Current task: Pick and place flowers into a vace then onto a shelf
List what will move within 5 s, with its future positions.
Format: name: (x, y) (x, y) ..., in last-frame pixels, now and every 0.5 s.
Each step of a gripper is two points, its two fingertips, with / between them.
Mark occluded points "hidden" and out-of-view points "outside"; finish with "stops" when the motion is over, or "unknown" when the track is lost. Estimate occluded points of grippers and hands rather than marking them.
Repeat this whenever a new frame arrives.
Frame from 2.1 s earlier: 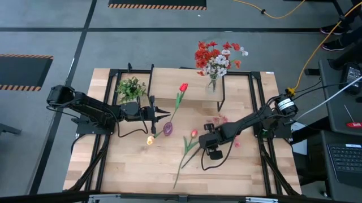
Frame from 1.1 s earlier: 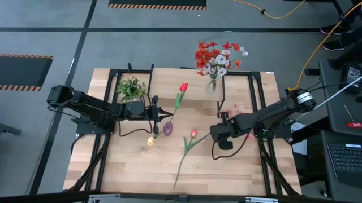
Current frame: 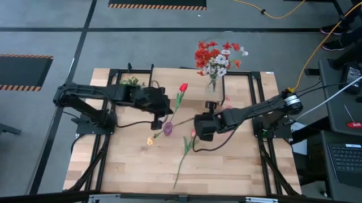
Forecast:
pink blossom sprig: (208, 117) (202, 115) (202, 115) (201, 115) (199, 113) (195, 112) stops
robot's left gripper: (173, 113)/(173, 113) (176, 116)/(176, 116) (178, 113)/(177, 118) (180, 110)/(180, 117) (181, 108)/(180, 116) (180, 109)/(180, 116) (180, 109)/(180, 117) (180, 112)/(178, 120) (179, 111)/(178, 118) (178, 108)/(178, 116) (176, 109)/(176, 114)
robot's right gripper: (201, 118)/(201, 118) (197, 115)/(197, 115) (197, 115)/(197, 115) (197, 115)/(197, 115) (193, 114)/(193, 114) (190, 113)/(190, 113) stops

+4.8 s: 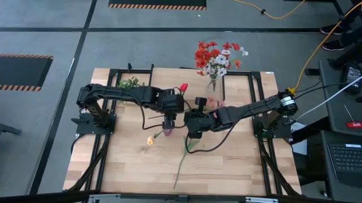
pink blossom sprig: (195, 110) (195, 112) (195, 113) (196, 109) (197, 103) (201, 103) (188, 104) (169, 108) (162, 113) (167, 117) (173, 120)
robot's left gripper: (176, 108)/(176, 114) (176, 110)/(176, 113) (176, 112)/(176, 112) (174, 109)/(174, 109) (169, 100)/(169, 100) (173, 97)/(173, 97) (169, 105)/(169, 105) (164, 110)/(164, 110) (163, 115)/(163, 115) (168, 120)/(168, 120) (174, 125)/(174, 125)
robot's right gripper: (188, 113)/(188, 113) (188, 114)/(188, 113) (186, 119)/(186, 112) (188, 110)/(189, 104) (194, 109)/(194, 108) (205, 128)/(205, 128) (211, 135)/(211, 134) (210, 131)/(210, 131) (209, 125)/(209, 125) stops

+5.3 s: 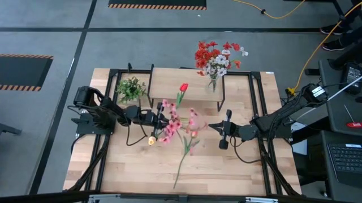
pink blossom sprig: (176, 122) (182, 122) (188, 121) (188, 119) (188, 117) (188, 116) (188, 115) (186, 111) (184, 106) stops
red tulip: (178, 103) (176, 101) (175, 100) (169, 98) (167, 98) (167, 98) (166, 98) stops
yellow flower: (157, 136) (158, 136) (160, 135) (161, 136) (162, 136) stops
robot's left gripper: (175, 123)/(175, 124) (176, 124)/(176, 124) (176, 123)/(176, 123) (177, 122)/(177, 122) (176, 121)/(176, 121) (176, 120)/(176, 120) (176, 121)/(176, 122) (176, 119)/(176, 122) (176, 116)/(176, 121) (176, 115)/(176, 119) (176, 116)/(176, 116)

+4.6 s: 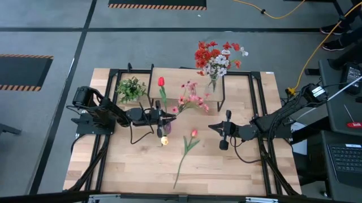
pink blossom sprig: (184, 105) (182, 106) (180, 107) (181, 107) (180, 107) (176, 107) stops
robot's left gripper: (176, 116)/(176, 118) (176, 117)/(176, 117) (172, 119)/(172, 119) (172, 119)/(172, 120) (172, 120)/(172, 120) (172, 118)/(172, 122) (167, 118)/(167, 124) (160, 115)/(160, 121) (149, 123)/(149, 129) (161, 151)/(161, 151) (164, 161)/(164, 161)

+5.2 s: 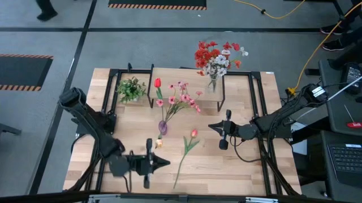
pink blossom sprig: (176, 104) (176, 104) (175, 103) (174, 101) (173, 100) (171, 99) stops
pink tulip: (186, 153) (186, 153) (186, 153) (186, 153) (186, 153) (186, 153) (186, 153) (187, 157) (186, 161) stops
robot's left gripper: (170, 162)/(170, 162) (183, 170)/(183, 170) (179, 169)/(179, 169) (182, 166)/(182, 168) (182, 159)/(185, 165) (180, 158)/(184, 164) (178, 160)/(181, 165) (176, 164)/(176, 164) (174, 168)/(174, 168) (174, 167)/(175, 170) (177, 160)/(179, 165)

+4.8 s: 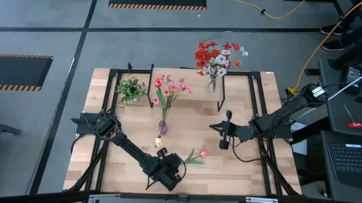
pink tulip: (184, 162) (185, 162) (185, 162) (182, 164) (179, 167) (180, 174) (178, 177) (173, 174) (158, 159) (151, 141) (152, 125)
robot's left gripper: (176, 161)/(178, 166) (179, 163)/(181, 168) (175, 163)/(176, 166) (170, 167)/(170, 167) (170, 167)/(170, 167) (173, 171)/(173, 171) (169, 175)/(169, 175) (167, 173)/(167, 173) (152, 162)/(152, 162) (150, 136)/(150, 136) (158, 118)/(158, 118)

